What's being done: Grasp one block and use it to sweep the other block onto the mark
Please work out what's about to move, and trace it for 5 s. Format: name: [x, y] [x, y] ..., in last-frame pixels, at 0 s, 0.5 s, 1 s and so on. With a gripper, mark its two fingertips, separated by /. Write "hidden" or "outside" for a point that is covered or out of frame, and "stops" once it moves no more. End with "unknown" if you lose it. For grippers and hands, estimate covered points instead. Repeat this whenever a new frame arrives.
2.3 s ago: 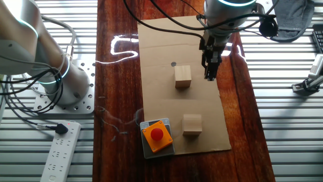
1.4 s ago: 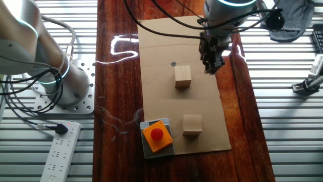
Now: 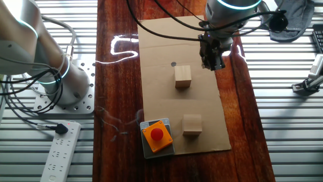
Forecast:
gripper: [205, 66]/[205, 66] [199, 83]/[199, 83] [198, 105]/[198, 105] [197, 115]/[197, 115] [197, 115]/[197, 115] [197, 115]/[197, 115] [197, 115]/[197, 115] [196, 115]/[196, 115] [196, 122]/[196, 122] [194, 134]/[194, 134] [195, 136]/[195, 136]

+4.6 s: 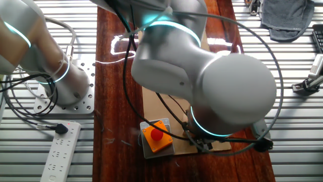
tan wooden block: [192, 124] [192, 124] [192, 124] [192, 124] [192, 124] [192, 124] [191, 117] [190, 109] [189, 104] stops
gripper: [195, 132]/[195, 132] [194, 136]/[194, 136] [195, 138]/[195, 138] [195, 139]/[195, 139] [195, 138]/[195, 138] [195, 136]/[195, 136] [194, 131]/[194, 131] [195, 122]/[195, 122] [196, 112]/[196, 112] stops

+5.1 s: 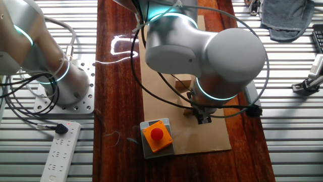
light wooden block: [183, 76] [183, 76] [183, 76] [183, 76] [183, 76] hidden hidden [181, 67] stops
tan wooden block: [188, 101] [188, 101] [188, 101] [188, 101] [187, 101] hidden hidden [183, 82] stops
gripper: [196, 112]/[196, 112] [196, 112]/[196, 112] [196, 112]/[196, 112] [196, 112]/[196, 112] [189, 109]/[189, 109] [185, 106]/[185, 106] [182, 103]/[182, 103] [183, 92]/[183, 92] [186, 89]/[186, 89] stops

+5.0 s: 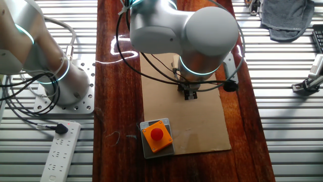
light wooden block: [181, 65] [181, 65] [181, 65] [181, 65] [181, 64] [180, 59] [179, 50] [178, 47] stops
tan wooden block: [185, 80] [185, 80] [185, 80] [185, 80] [185, 79] [184, 73] [182, 64] [181, 61] stops
gripper: [185, 89]/[185, 89] [185, 89]/[185, 89] [185, 89]/[185, 89] [185, 89]/[185, 89] [184, 88]/[184, 88] [182, 79]/[182, 79] [179, 72]/[179, 72] [180, 69]/[180, 69] [183, 65]/[183, 65] [185, 60]/[185, 60] [186, 59]/[186, 59]

